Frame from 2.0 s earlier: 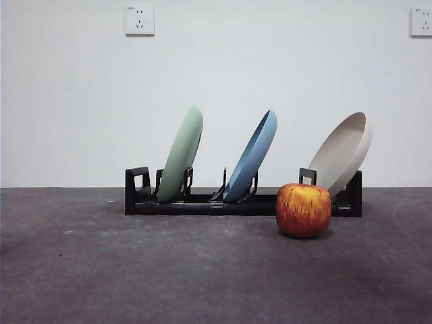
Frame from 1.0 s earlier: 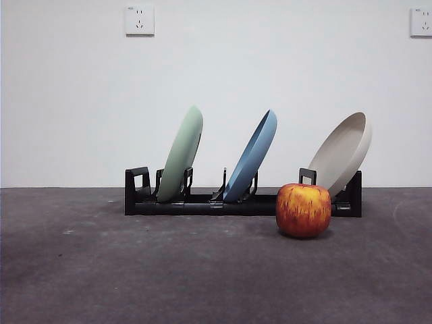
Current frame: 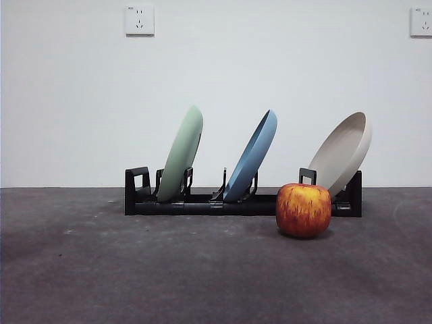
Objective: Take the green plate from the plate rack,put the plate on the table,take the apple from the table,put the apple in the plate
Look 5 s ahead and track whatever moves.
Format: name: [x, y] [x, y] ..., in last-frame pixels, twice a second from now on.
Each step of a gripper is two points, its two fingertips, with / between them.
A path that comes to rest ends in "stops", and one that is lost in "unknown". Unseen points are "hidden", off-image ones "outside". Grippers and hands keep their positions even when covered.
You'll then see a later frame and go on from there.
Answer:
green plate: [180, 154] [180, 154] [180, 154] [180, 154] [181, 153] [178, 119] [171, 89] [166, 118] [169, 202] [175, 246] [175, 248]
left gripper: outside [95, 46]/[130, 3] [170, 101]/[207, 83] [179, 124]/[207, 115] [191, 126]/[201, 125] [188, 88]/[195, 89] [181, 60]/[188, 62] [181, 104]/[187, 107] [182, 215]/[190, 221] [183, 290]/[201, 303] [193, 152]/[227, 165]

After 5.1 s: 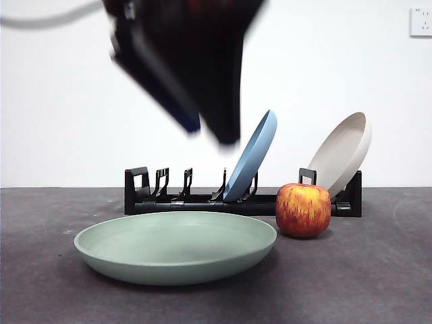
red and yellow apple: [303, 210] [303, 210] [303, 210] [305, 210] [291, 190] [247, 141] [202, 216] [200, 224] stops
right gripper: outside [329, 68]/[386, 103] [288, 166]/[342, 178] [278, 209]/[332, 211] [263, 194]/[317, 195] [216, 142]/[272, 149] [168, 226]/[231, 216] [166, 224]/[232, 215] [200, 139]/[270, 158] [308, 30]/[373, 92] outside

